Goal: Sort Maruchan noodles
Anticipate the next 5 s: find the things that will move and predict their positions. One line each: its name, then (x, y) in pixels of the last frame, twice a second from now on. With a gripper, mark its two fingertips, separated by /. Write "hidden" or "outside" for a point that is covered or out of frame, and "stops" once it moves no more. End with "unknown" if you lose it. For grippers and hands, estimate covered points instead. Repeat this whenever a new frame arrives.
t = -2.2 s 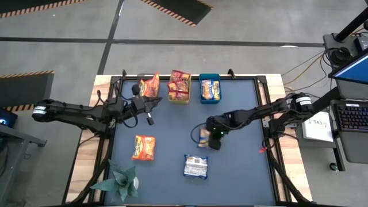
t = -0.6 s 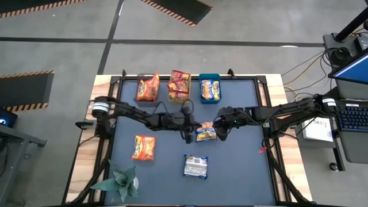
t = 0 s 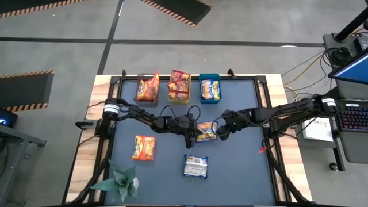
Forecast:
blue and yellow noodle packet: (206, 132) (206, 132) (205, 132) (204, 133) (204, 127) (207, 111) (212, 87) (212, 84) (212, 82) stops
robot's left gripper: (202, 134)/(202, 134) (201, 134)/(201, 134) (201, 135)/(201, 135) (201, 135)/(201, 135) (199, 130)/(199, 130) (191, 116)/(191, 116) (187, 116)/(187, 116) stops
robot's right gripper: (217, 133)/(220, 130) (212, 133)/(217, 129) (205, 135)/(208, 131) (206, 134)/(207, 132) (206, 129)/(207, 128) (208, 113)/(210, 111) (214, 84)/(216, 84) (208, 82)/(211, 81) (215, 80)/(220, 78) (216, 77)/(221, 75) (210, 70)/(211, 69)

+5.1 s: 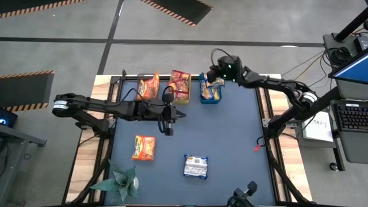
blue and yellow noodle packet: (214, 79) (212, 81) (211, 80) (208, 81) stops
orange noodle packet: (144, 148) (144, 148) (144, 148) (144, 148) (144, 148) (144, 148) (144, 148) (144, 148) (144, 147) (146, 147) (159, 143)
robot's left gripper: (185, 115)/(185, 115) (184, 115)/(184, 115) (184, 115)/(184, 115) (184, 115)/(184, 115) (184, 115)/(184, 115) (184, 116)/(184, 116) (179, 122)/(179, 122) (156, 137)/(156, 137) (151, 137)/(151, 142) (151, 137)/(152, 142) (166, 136)/(166, 136)
robot's right gripper: (210, 67)/(211, 66) (213, 73)/(213, 73) (206, 75)/(206, 75) (203, 77)/(203, 77) (201, 76)/(201, 76) (203, 82)/(203, 82) (210, 102)/(210, 102) (212, 98)/(212, 98) (213, 103)/(213, 103) stops

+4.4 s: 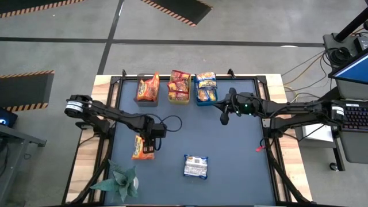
orange noodle packet: (144, 147) (156, 144) (166, 143) (168, 143) (168, 143) (168, 143) (167, 142) (161, 121) (151, 99) (143, 90) (141, 88)
robot's left gripper: (151, 137)/(151, 143) (163, 136)/(163, 136) (173, 133)/(173, 133) (172, 132)/(172, 133) (176, 128)/(177, 137) (178, 132)/(180, 140) (179, 136)/(179, 136) (178, 127)/(178, 127) (147, 80)/(147, 80) (144, 76)/(144, 76) (147, 76)/(147, 76)

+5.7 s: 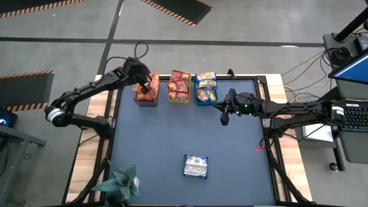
robot's left gripper: (146, 74)/(148, 77) (143, 80)/(143, 80) (143, 88)/(143, 88) (141, 76)/(141, 76) (142, 84)/(142, 84) (138, 86)/(138, 86) (139, 91)/(139, 91) (156, 94)/(156, 94) (166, 103)/(166, 103) (172, 107)/(172, 107) (174, 111)/(174, 111)
robot's right gripper: (212, 105)/(212, 105) (212, 105)/(212, 105) (212, 105)/(212, 105) (212, 105)/(212, 105) (212, 105)/(212, 105) (212, 105)/(212, 105) (212, 105)/(212, 105) (207, 114)/(207, 114) (200, 139)/(200, 139) (203, 161)/(203, 161) (201, 158)/(201, 158)

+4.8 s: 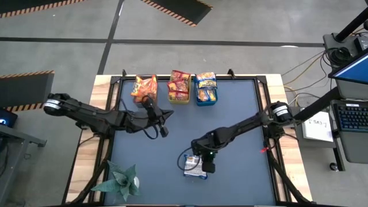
blue and white noodle packet: (196, 167) (197, 162) (197, 162) (197, 162) (198, 154) (199, 140) stops
robot's left gripper: (173, 111)/(173, 111) (174, 111)/(174, 111) (185, 139)/(185, 139) (197, 153)/(197, 153) (198, 159)/(198, 159) (198, 139)/(198, 139) (191, 144)/(191, 144) (188, 145)/(188, 145) stops
robot's right gripper: (203, 163)/(203, 163) (200, 135)/(200, 135) (210, 134)/(210, 134) (213, 132)/(213, 132) (212, 131)/(212, 131) (212, 131)/(212, 131) (215, 133)/(215, 133) (211, 136)/(213, 133) (207, 140)/(211, 135) (198, 142)/(201, 139) (198, 140)/(199, 138)

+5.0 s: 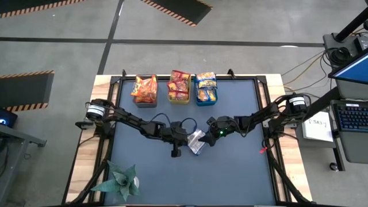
blue and white noodle packet: (197, 141) (196, 139) (202, 122) (206, 105) (206, 95) stops
robot's left gripper: (187, 142)/(187, 142) (187, 140)/(187, 140) (183, 128)/(183, 128) (177, 123)/(177, 123) stops
robot's right gripper: (198, 140)/(199, 138) (198, 140)/(199, 138) (201, 126)/(202, 123) (211, 97)/(212, 93) (211, 89)/(211, 86) (207, 88)/(207, 85) stops

